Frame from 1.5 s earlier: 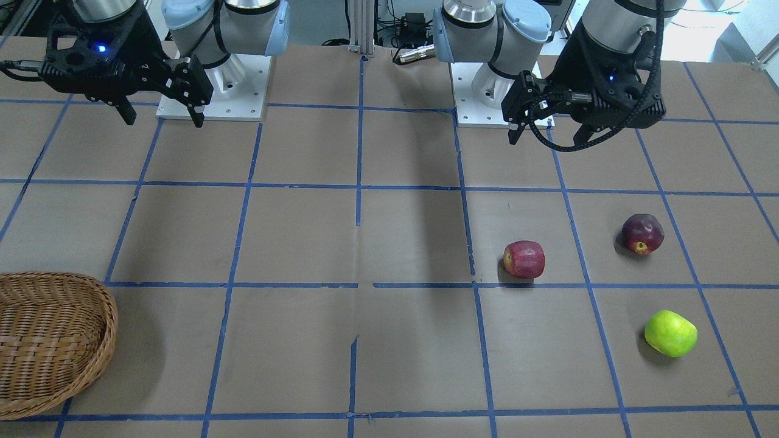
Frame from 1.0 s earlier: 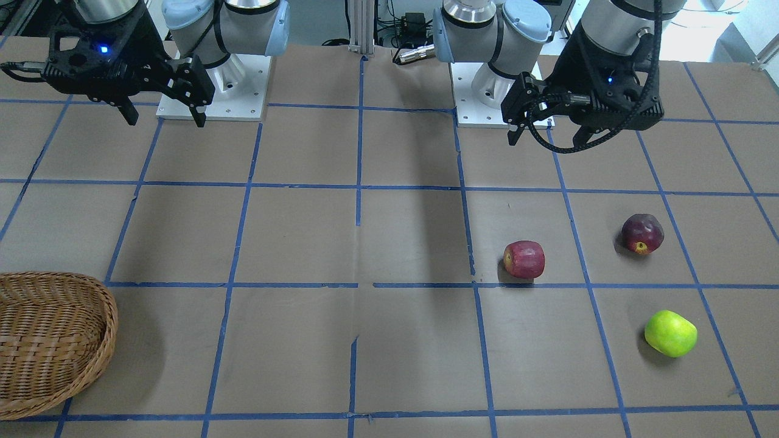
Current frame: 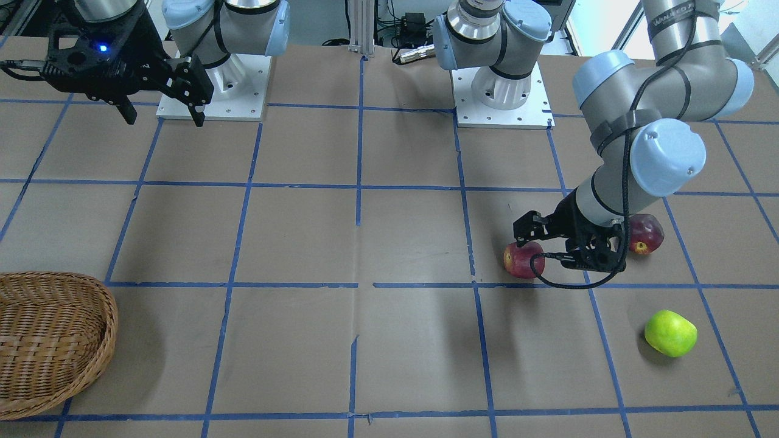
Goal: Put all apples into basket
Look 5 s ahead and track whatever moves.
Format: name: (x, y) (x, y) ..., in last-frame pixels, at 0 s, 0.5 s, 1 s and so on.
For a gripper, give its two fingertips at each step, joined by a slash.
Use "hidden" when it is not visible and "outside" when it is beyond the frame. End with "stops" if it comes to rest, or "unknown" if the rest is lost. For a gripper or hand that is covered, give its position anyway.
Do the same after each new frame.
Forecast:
red apple: (523, 259) (513, 264) (502, 270) (469, 272) (369, 266) (355, 267) (354, 269) stops
robot's left gripper: (565, 244)/(520, 239) (548, 259)/(507, 253) (537, 264)/(504, 261) (485, 271)/(454, 272) (378, 262)/(345, 264) (376, 266)/(335, 268) (470, 273)/(423, 274) (650, 250)/(605, 252) (679, 223)/(641, 216) (664, 226)/(629, 218) (655, 237)/(620, 231)
robot's right gripper: (200, 125)/(138, 122) (201, 124)/(138, 121) (201, 124)/(139, 122) (202, 126)/(139, 123) (200, 126)/(138, 124) (202, 126)/(140, 124) (200, 135)/(139, 133) (242, 208)/(187, 206) (327, 245)/(277, 244) (365, 264)/(320, 267) (368, 271)/(324, 273)

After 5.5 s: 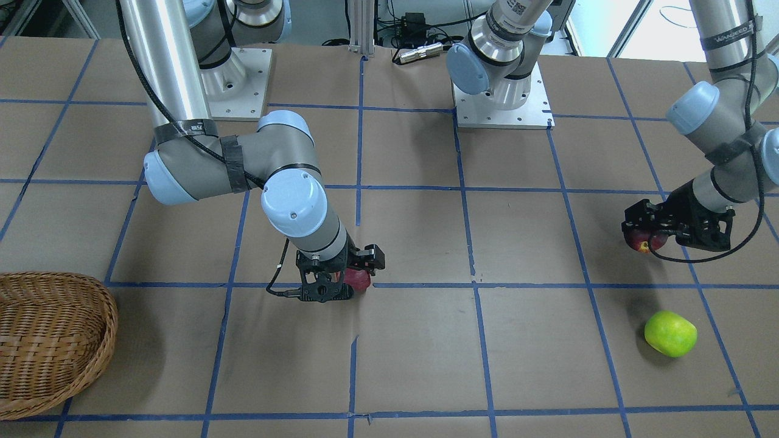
red apple: (353, 276) (346, 281) (301, 290) (185, 304) (69, 319) (23, 324) (28, 320) (35, 314) stops
dark purple-red apple: (645, 235) (555, 242) (477, 253) (419, 270) (362, 286) (314, 293) (291, 293) (287, 293) (287, 296) (287, 298) (282, 301)
green apple: (671, 333) (671, 333) (671, 333) (671, 333) (671, 333) (671, 333) (671, 333) (671, 333) (668, 333) (666, 332) (638, 326)
robot's left gripper: (655, 236)/(621, 230) (577, 249)/(538, 239) (486, 245)/(448, 240) (419, 269)/(381, 267) (387, 284)/(346, 282) (425, 293)/(378, 288) (593, 281)/(543, 272) (710, 294)/(655, 285) (715, 327)/(665, 305) (696, 335)/(651, 314) (687, 337)/(646, 317)
robot's right gripper: (370, 271)/(328, 273) (368, 273)/(336, 274) (328, 290)/(294, 287) (150, 318)/(111, 312) (44, 326)/(2, 322) (40, 330)/(3, 325) (40, 326)/outside (57, 313)/(3, 305) (210, 300)/(156, 298) (310, 292)/(262, 292) (308, 294)/(261, 294)

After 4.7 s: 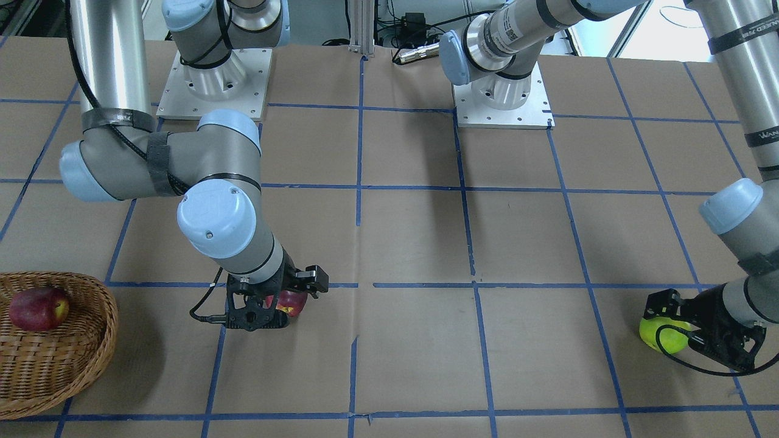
dark purple-red apple: (287, 299) (279, 302) (270, 305) (262, 308) (109, 311) hidden hidden hidden hidden hidden hidden
green apple: (665, 332) (623, 323) (582, 313) (540, 303) (446, 307) (393, 308) (371, 305) (351, 303) stops
robot's left gripper: (690, 336)/(647, 315) (687, 335)/(647, 317) (660, 323)/(619, 308) (565, 300)/(526, 293) (443, 297)/(402, 298) (381, 295)/(339, 297) (398, 296)/(346, 293) (547, 222)/(487, 212) (595, 178)/(535, 170) (582, 178)/(523, 171) (571, 182)/(512, 175)
robot's right gripper: (314, 292)/(266, 293) (307, 296)/(260, 295) (308, 294)/(264, 293) (285, 301)/(244, 299) (117, 308)/(68, 300) outside outside outside (1, 308)/outside (184, 313)/(131, 304) (311, 336)/(264, 321)

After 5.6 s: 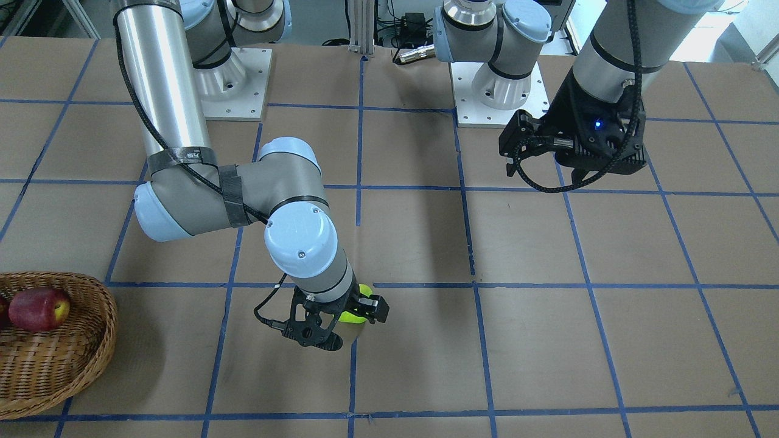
green apple: (352, 304) (351, 306) (348, 309) (235, 318) (94, 330) (45, 335) (60, 337) (67, 332) (71, 325) (74, 319) (74, 319)
robot's right gripper: (371, 317)/(327, 304) (370, 304)/(328, 291) (367, 304)/(329, 294) (298, 320)/(255, 307) (95, 338)/(46, 326) (56, 332)/(7, 322) (70, 330)/(22, 321) (61, 316)/(1, 307) (127, 249)/(66, 234) (183, 174)/(122, 159) (226, 141)/(174, 131)

